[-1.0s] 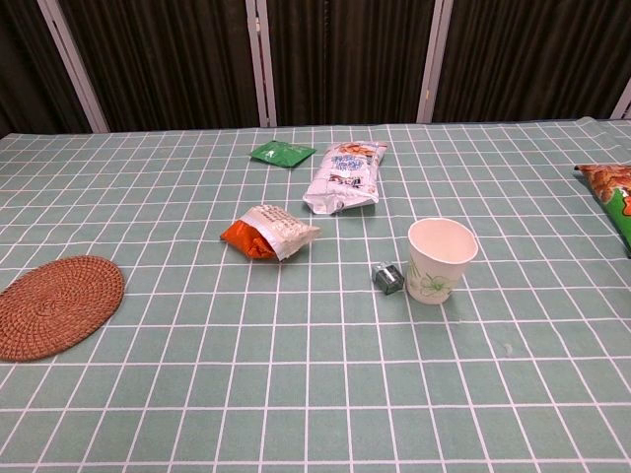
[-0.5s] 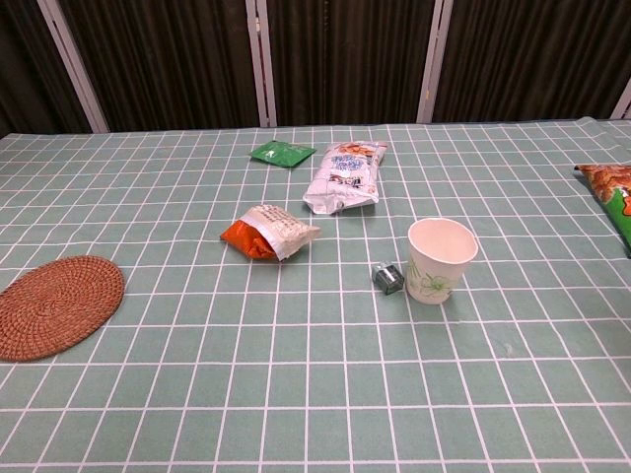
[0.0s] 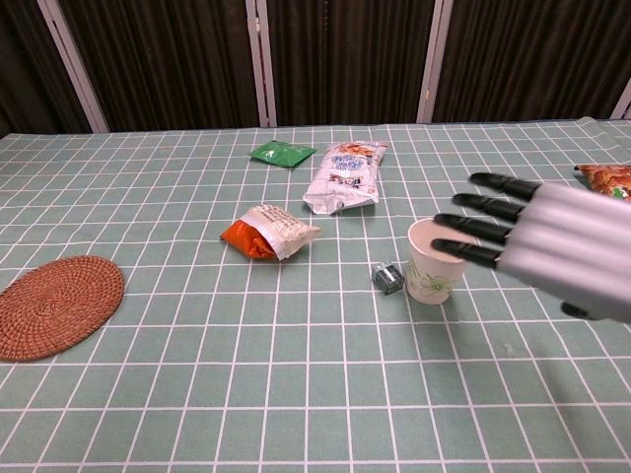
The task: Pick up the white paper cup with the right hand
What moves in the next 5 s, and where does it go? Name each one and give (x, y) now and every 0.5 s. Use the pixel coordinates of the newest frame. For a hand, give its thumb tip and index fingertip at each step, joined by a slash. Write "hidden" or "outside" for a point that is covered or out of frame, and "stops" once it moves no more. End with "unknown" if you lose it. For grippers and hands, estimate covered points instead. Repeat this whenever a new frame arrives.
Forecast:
white paper cup with green flower print: (439, 260) (439, 260) (451, 252) (474, 245) (479, 235) (487, 259) (500, 275) (512, 298) (506, 282) (510, 290) hidden
right robot hand: (563, 307)/(432, 243) (471, 294)/(376, 270) (475, 284)/(392, 256) (488, 270)/(421, 244) (487, 256)/(437, 212) (494, 285)/(442, 227) (523, 315)/(446, 221) (532, 318)/(417, 256) (513, 333)/(417, 305) (509, 321)/(428, 289) (503, 314)/(437, 286)

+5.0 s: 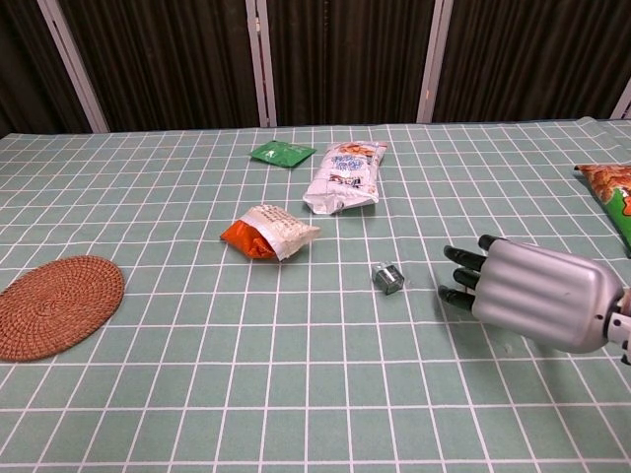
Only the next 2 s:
white paper cup with green flower print: hidden (473, 238) (433, 219) (403, 229) (393, 244)
right robot hand: (505, 317)/(439, 291) (473, 267)/(414, 215) (422, 233)/(396, 173) (389, 241)/(375, 178) (378, 257)/(364, 185)

